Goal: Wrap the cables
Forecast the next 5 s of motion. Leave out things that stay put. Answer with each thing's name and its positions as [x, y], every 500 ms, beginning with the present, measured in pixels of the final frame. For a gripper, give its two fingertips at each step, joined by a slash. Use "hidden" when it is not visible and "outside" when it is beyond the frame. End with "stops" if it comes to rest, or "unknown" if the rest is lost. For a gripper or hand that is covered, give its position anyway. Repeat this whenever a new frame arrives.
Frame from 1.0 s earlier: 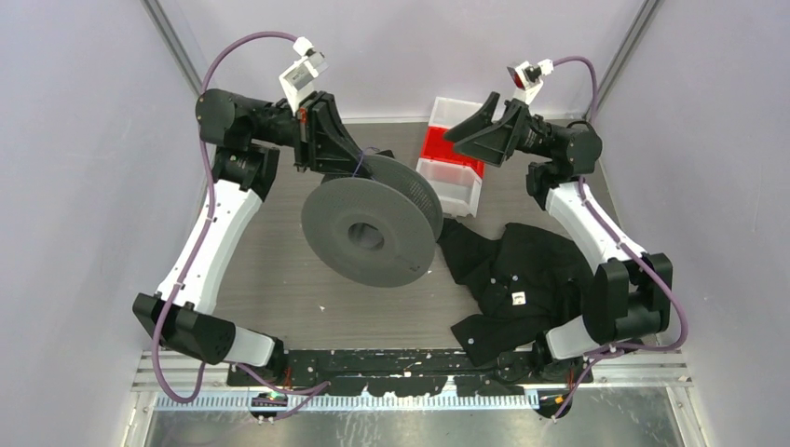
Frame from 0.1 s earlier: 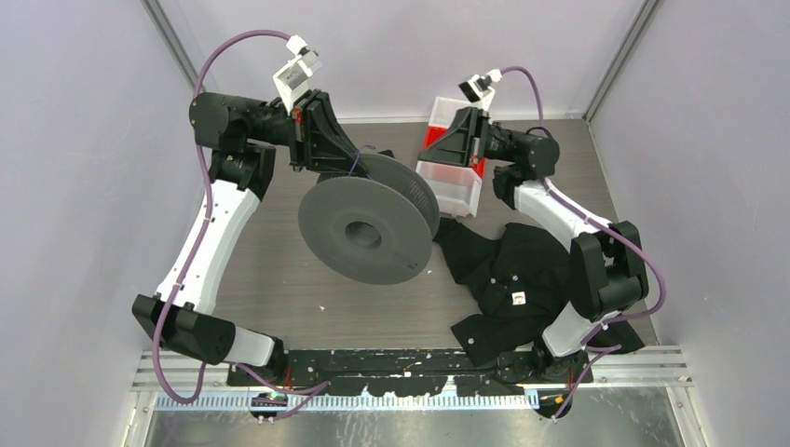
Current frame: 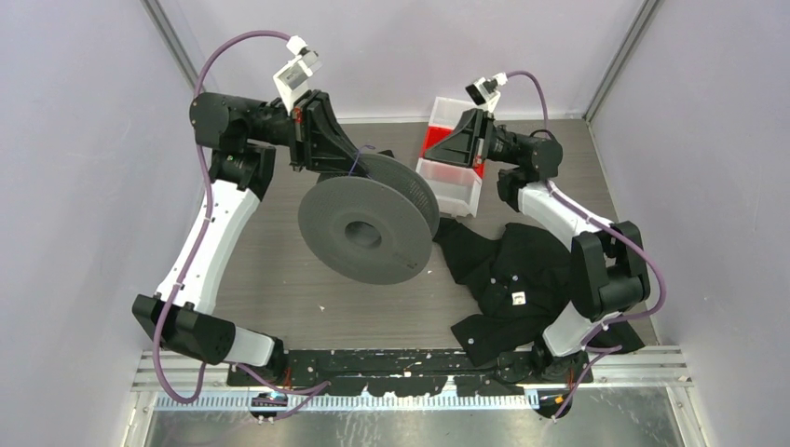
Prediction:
grey cable spool: [369, 219] [375, 215] [377, 215] [353, 246] [353, 251] [351, 252] [353, 258] [364, 252] [375, 236] [367, 215] [355, 204]
robot's left gripper: [368, 166]/[368, 167] [371, 169]/[370, 170] [378, 186]/[379, 188] [364, 222]/[364, 224] [365, 228]/[365, 229] [363, 229]/[363, 231] [362, 234]/[363, 235] [365, 216]/[365, 217] [366, 202]/[366, 202] [355, 189]/[355, 188] [339, 190]/[339, 189]
robot's right gripper: [422, 155]/[422, 155] [422, 147]/[423, 146] [454, 158]/[467, 158] [402, 173]/[418, 170] [364, 185]/[379, 192] [352, 209]/[358, 211] [379, 218]/[380, 218] [409, 211]/[410, 211] [417, 221]/[417, 221] [401, 221]/[401, 221] [382, 214]/[383, 214]

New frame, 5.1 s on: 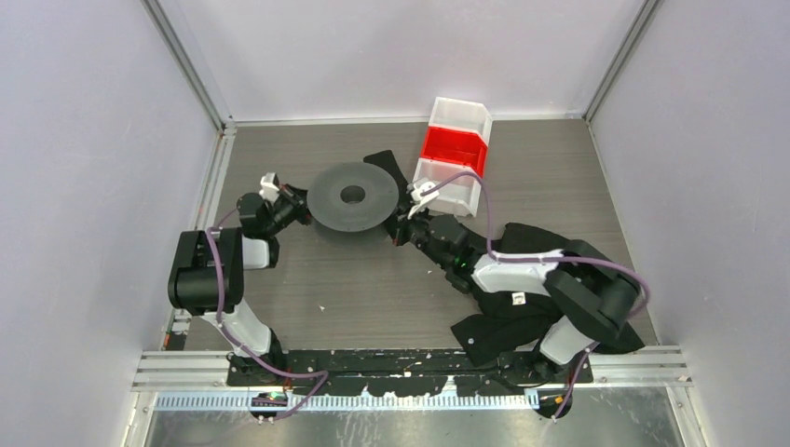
grey cable spool: [353, 202] [343, 201] [341, 206] [340, 213] [339, 212] [337, 210] [336, 208] stops
robot's left gripper: [335, 193]/[335, 192] [316, 196]/[316, 195] [315, 203]/[315, 203] [318, 210]/[317, 205] [313, 215]/[311, 201] [306, 219]/[308, 201] [302, 232]/[309, 211] [286, 234]/[294, 212] [292, 225]/[297, 203] [299, 225]/[304, 204] [299, 221]/[304, 201]
robot's right gripper: [380, 214]/[380, 213] [362, 208]/[362, 208] [357, 212]/[357, 212] [356, 220]/[357, 220] [356, 228]/[356, 228] [354, 230]/[355, 230] [354, 226]/[354, 226] [356, 225]/[357, 225] [354, 227]/[355, 227] [344, 235]/[355, 226] [353, 239]/[378, 219]

